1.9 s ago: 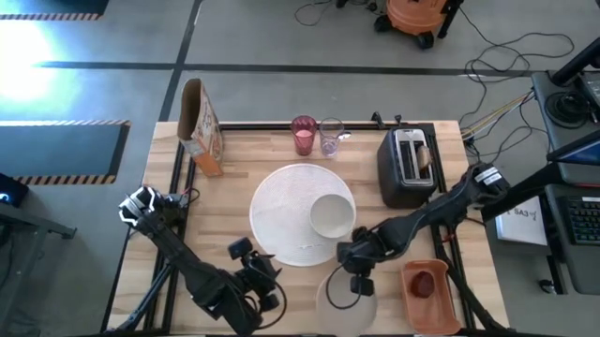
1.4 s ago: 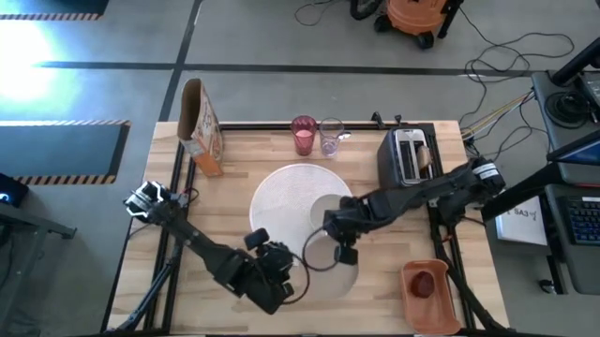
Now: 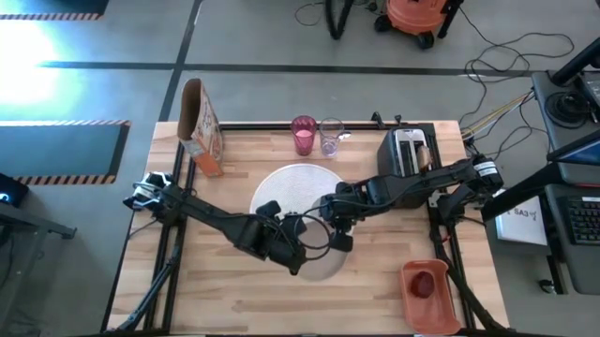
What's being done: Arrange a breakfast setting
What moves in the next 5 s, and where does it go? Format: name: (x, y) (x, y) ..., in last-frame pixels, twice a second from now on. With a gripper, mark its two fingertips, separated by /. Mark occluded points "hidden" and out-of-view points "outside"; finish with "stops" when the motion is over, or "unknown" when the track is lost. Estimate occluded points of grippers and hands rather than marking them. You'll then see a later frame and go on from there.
small beige plate: (315, 250) (310, 260) (280, 256) (277, 237) (284, 217) (280, 208) stops
round white tray: (303, 214) (303, 214) (303, 214) (306, 202) stops
white bowl: (332, 216) (332, 216) (332, 216) (335, 204) stops
robot's left gripper: (297, 231)/(297, 232) (294, 240)/(294, 240) (272, 230)/(272, 230) (267, 207)/(267, 207) (271, 194)/(271, 194) (268, 188)/(268, 188) (262, 188)/(262, 189) (264, 188)/(269, 194) (302, 243)/(304, 250) (306, 250)/(306, 250) (303, 249)/(303, 249)
robot's right gripper: (330, 223)/(330, 223) (328, 234)/(329, 226) (336, 224)/(337, 213) (339, 223)/(340, 212) (339, 223)/(340, 212) (340, 223)/(341, 212) (340, 222)/(341, 211) (340, 222)/(342, 211) (343, 223)/(345, 212) (346, 232)/(348, 221) (329, 244)/(331, 234)

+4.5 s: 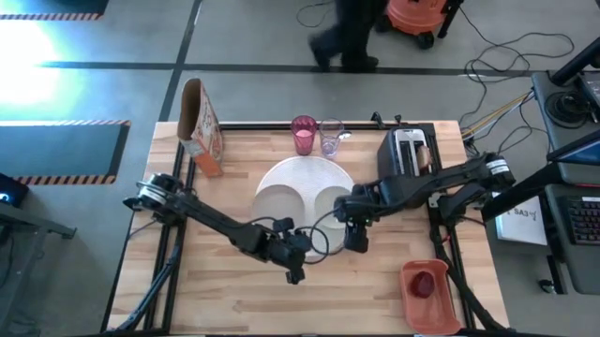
small beige plate: (278, 211) (278, 211) (278, 211) (277, 211) (275, 218) (274, 230) stops
round white tray: (306, 205) (306, 205) (306, 205) (306, 206) (304, 212) (301, 222) stops
white bowl: (335, 208) (335, 208) (335, 207) (336, 206) (337, 210) (336, 219) (331, 221) stops
robot's left gripper: (306, 250)/(306, 250) (303, 249)/(303, 249) (304, 245)/(304, 245) (303, 246)/(303, 246) (302, 254)/(302, 254) (303, 262)/(303, 262) (306, 260)/(306, 260) (303, 254)/(303, 254) (283, 241)/(283, 241) (255, 230)/(255, 230) (248, 215)/(248, 215)
robot's right gripper: (346, 232)/(348, 221) (329, 244)/(331, 234) (330, 237)/(333, 231) (332, 243)/(335, 237) (333, 247)/(336, 241) (334, 259)/(337, 253) (334, 264)/(336, 257) (350, 253)/(352, 246) (357, 241)/(361, 235) (353, 225)/(357, 220) (350, 211)/(355, 207)

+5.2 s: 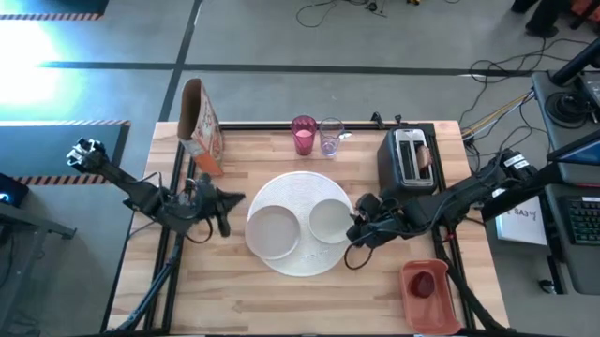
robot's left gripper: (246, 196)/(246, 196) (245, 190)/(245, 190) (256, 202)/(256, 202) (258, 203)/(258, 203) (258, 204)/(258, 204) (256, 199)/(261, 207) (257, 186)/(264, 196) (262, 183)/(270, 193) (279, 172)/(283, 184) (288, 152)/(289, 162) (297, 143)/(297, 152)
robot's right gripper: (350, 215)/(355, 209) (351, 222)/(355, 216) (358, 199)/(362, 194) (355, 180)/(359, 179) (350, 179)/(353, 178) (348, 180)/(352, 178) (346, 177)/(349, 174) (343, 188)/(346, 184) (343, 189)/(346, 184) (344, 188)/(346, 182) (350, 192)/(353, 186)

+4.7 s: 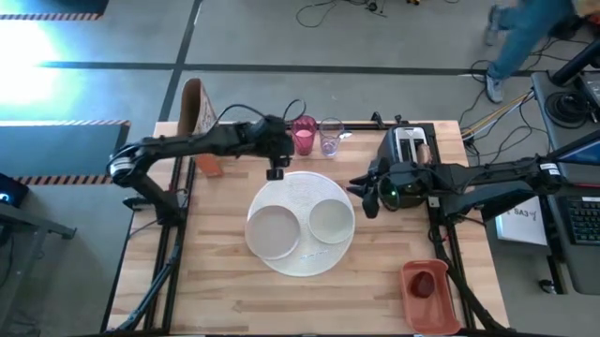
pink cup: (304, 135) (304, 135) (304, 135) (302, 135) (300, 133) (298, 145) (297, 161) (296, 178) stops
robot's left gripper: (291, 148)/(291, 157) (298, 140)/(297, 148) (299, 133)/(298, 141) (301, 137)/(300, 144) (300, 140)/(300, 140) (294, 150)/(294, 150) (297, 176)/(297, 176) (297, 185)/(297, 185) stops

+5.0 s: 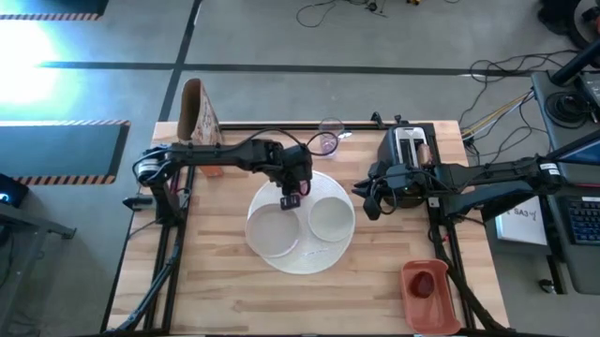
robot's left gripper: (299, 187)/(299, 189) (287, 179)/(289, 183) (265, 174)/(269, 179) (251, 178)/(259, 182) (236, 185)/(250, 188) (210, 186)/(226, 185) (194, 179)/(215, 176) (200, 173)/(219, 169) (197, 167)/(216, 162) (198, 157)/(216, 152) (201, 152)/(219, 148)

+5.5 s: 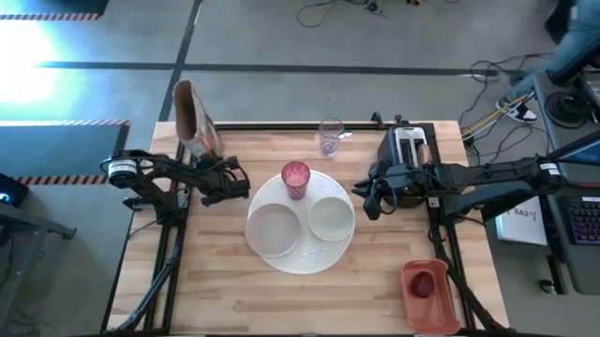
orange cereal box: (199, 130) (206, 134) (214, 138) (221, 142) (233, 165) (244, 189) (255, 208) (265, 226) (273, 231) (279, 232) (279, 229)
robot's left gripper: (206, 151)/(212, 150) (218, 147)/(219, 147) (228, 142)/(229, 142) (222, 165)/(223, 165) (222, 187)/(223, 187) (225, 206)/(226, 207) (228, 224)/(228, 225) (248, 238)/(248, 239) (258, 239)/(259, 240) (264, 235)/(265, 236) (267, 227)/(268, 228)

